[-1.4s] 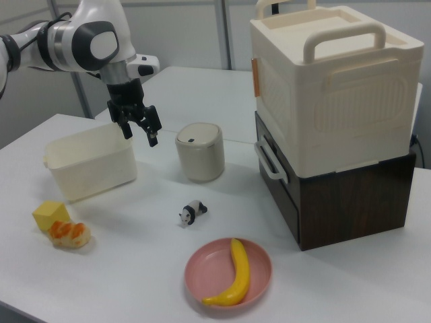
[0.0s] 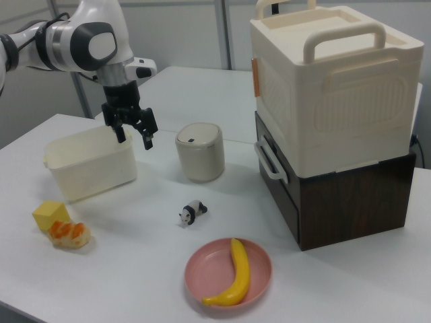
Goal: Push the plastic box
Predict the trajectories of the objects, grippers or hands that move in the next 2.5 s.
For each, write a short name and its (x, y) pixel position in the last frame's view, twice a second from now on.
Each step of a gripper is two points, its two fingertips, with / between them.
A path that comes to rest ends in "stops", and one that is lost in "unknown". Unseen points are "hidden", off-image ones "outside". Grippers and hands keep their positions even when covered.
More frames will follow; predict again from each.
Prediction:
gripper: (148, 149)/(124, 143) (132, 146)/(98, 150) (106, 159)/(74, 168) (106, 166)/(77, 176) (112, 152)/(84, 163) (134, 145)/(103, 148)

